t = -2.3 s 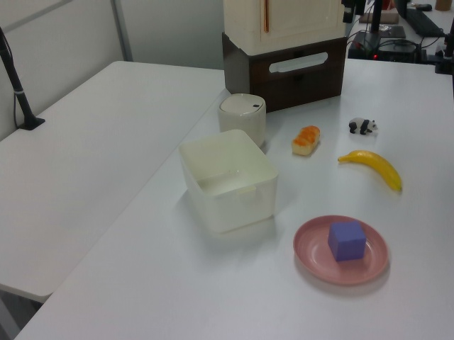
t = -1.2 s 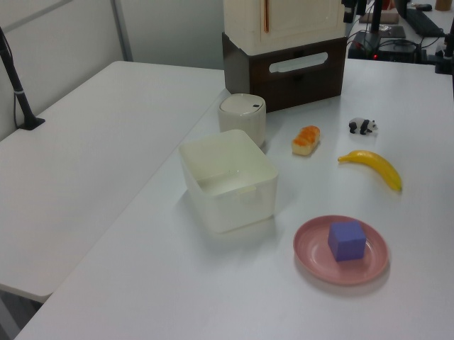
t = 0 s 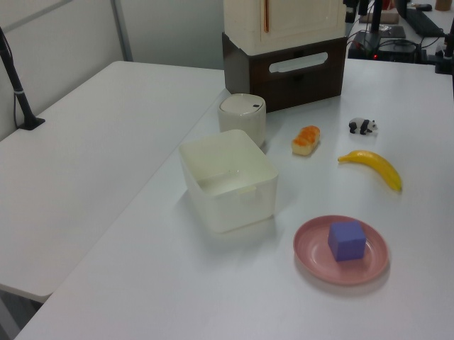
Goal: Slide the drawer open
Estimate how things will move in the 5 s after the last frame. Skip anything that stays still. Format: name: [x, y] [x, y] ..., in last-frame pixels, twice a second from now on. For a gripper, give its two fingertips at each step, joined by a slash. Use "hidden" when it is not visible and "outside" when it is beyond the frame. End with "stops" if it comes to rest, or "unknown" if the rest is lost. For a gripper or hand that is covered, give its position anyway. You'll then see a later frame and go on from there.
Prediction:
gripper: [362, 14]/[350, 22] [364, 13]/[351, 20] [351, 23]/[345, 32] [331, 35]/[330, 49] [318, 52]/[317, 68] [314, 58]/[313, 75] [312, 55]/[311, 72] [311, 61]/[311, 79] [306, 65]/[307, 83] [304, 67]/[305, 85] [300, 70]/[301, 89]

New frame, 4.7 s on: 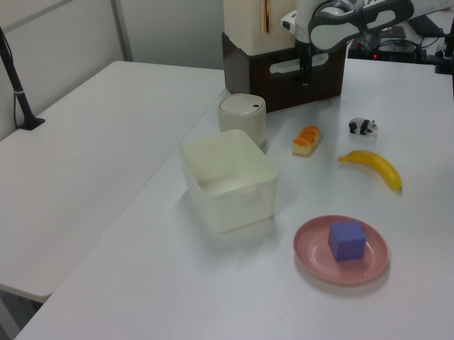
dark brown drawer with white handle: [299, 65] [299, 66] [300, 67] [301, 68] [303, 69] [304, 70] stops
gripper: [302, 68]/[304, 87] [300, 71]/[301, 90] [299, 72]/[299, 91] [295, 76]/[296, 95] [297, 78]/[298, 97] [299, 80]/[301, 98] [301, 81]/[303, 99] [302, 82]/[305, 100] [308, 66]/[309, 84] [320, 40]/[318, 57] [346, 26]/[338, 41]

